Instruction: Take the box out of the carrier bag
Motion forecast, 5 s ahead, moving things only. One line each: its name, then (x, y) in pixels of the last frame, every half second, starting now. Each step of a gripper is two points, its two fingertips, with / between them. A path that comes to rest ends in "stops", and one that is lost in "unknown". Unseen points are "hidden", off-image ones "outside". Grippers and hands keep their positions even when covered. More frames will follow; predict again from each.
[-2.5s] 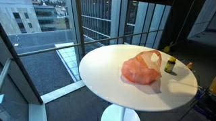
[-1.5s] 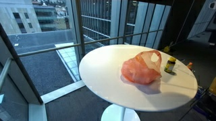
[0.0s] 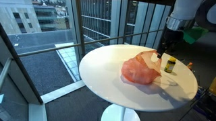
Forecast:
gripper: (168, 52)/(159, 58) (168, 53)/(159, 58) (161, 54)/(155, 60) (154, 58)/(152, 65) (154, 59)/(152, 66) (151, 62)/(149, 69) (148, 62)/(148, 69) (149, 64)/(149, 71) (148, 67)/(149, 74) (147, 69)/(148, 75) (147, 67)/(147, 72)

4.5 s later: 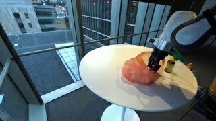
small white box: hidden hidden hidden hidden (158, 42) (163, 42) (162, 47) (159, 52) (158, 53) (155, 54) (152, 54)
gripper: (147, 69)/(148, 75) (147, 66)/(147, 72) (145, 57)/(144, 62) (149, 46)/(146, 50) (158, 37)/(154, 41) (165, 37)/(160, 40) (162, 44)/(158, 47) (159, 48)/(155, 52) (159, 49)/(154, 52) (155, 50)/(150, 53) (152, 49)/(148, 52)

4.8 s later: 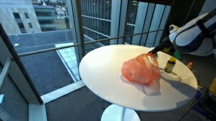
small white box: (153, 55) (152, 52) (154, 51) (158, 51) (160, 54) (159, 56) (159, 56) (157, 57) (155, 58) stops
gripper: (153, 50)/(149, 53) (151, 48)/(147, 51) (154, 46)/(149, 49) (159, 47)/(154, 49) (161, 51)/(156, 53) (160, 54)/(156, 55) (160, 54)/(156, 55) (161, 54)/(156, 55) (162, 54)/(156, 55) (161, 55)/(156, 57) (162, 53)/(157, 56)

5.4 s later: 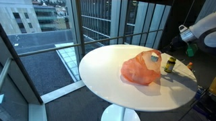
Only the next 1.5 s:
gripper: (162, 52)/(157, 55) (163, 52)/(158, 55) (167, 50)/(162, 53) (173, 45)/(168, 49)

